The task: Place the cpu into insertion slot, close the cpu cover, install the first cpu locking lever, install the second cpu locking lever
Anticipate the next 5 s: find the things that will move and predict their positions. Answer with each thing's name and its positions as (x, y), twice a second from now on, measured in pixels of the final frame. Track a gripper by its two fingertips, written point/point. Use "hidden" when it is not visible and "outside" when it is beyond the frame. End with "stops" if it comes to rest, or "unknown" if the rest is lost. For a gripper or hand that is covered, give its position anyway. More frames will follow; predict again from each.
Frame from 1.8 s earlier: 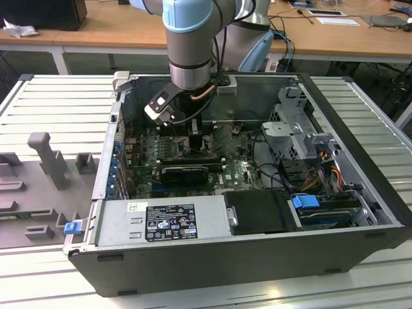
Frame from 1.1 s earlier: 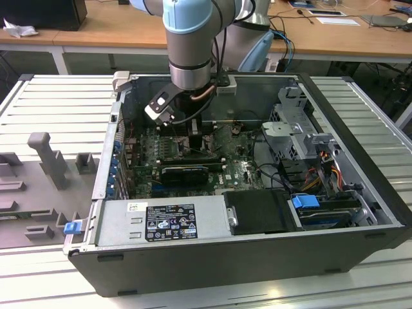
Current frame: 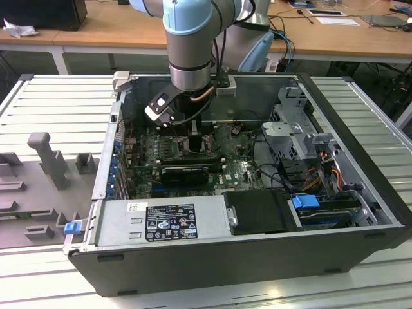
gripper: (195, 155)/(194, 140) (195, 154)/(194, 139) (195, 152)/(194, 138) (195, 146)/(195, 143) (195, 144)/(195, 144) (195, 144)/(195, 144) (198, 144)/(198, 144) (198, 143)/(198, 142) stops

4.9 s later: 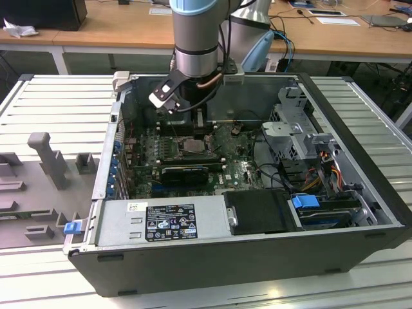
gripper: (199, 140)/(199, 140) (199, 138)/(199, 138) (200, 137)/(200, 137) (201, 136)/(201, 136) (202, 135)/(202, 135) (202, 133)/(202, 133) (204, 133)/(204, 133) (205, 131)/(205, 131) (207, 128)/(207, 128) (210, 127)/(210, 127) (216, 127)/(216, 127)

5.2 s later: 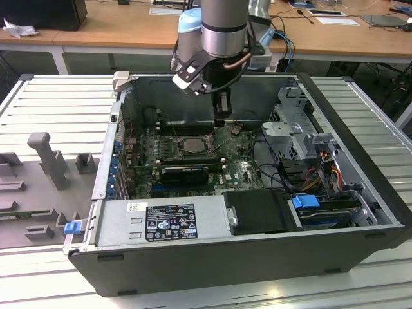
gripper: (219, 127)/(219, 127) (223, 127)/(223, 127) (227, 127)/(227, 127) (229, 127)/(229, 127) (237, 128)/(237, 128) (237, 132)/(237, 132) (236, 133)/(236, 133) (234, 133)/(234, 133) stops

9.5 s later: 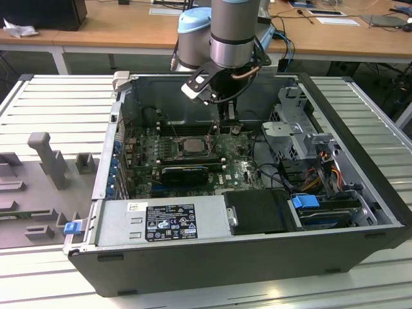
metal CPU socket cover: (212, 133) (212, 132) (212, 132) (211, 132) (211, 132) (210, 132) (209, 132) (207, 132) (204, 133) (202, 135) (199, 138)
gripper: (224, 133)/(224, 133) (224, 133)/(224, 133) (223, 133)/(223, 133) (222, 133)/(222, 133) (221, 133)/(221, 133) (220, 133)/(220, 133) (219, 133)/(219, 133) (218, 133)/(218, 133) (217, 134)/(217, 133) stops

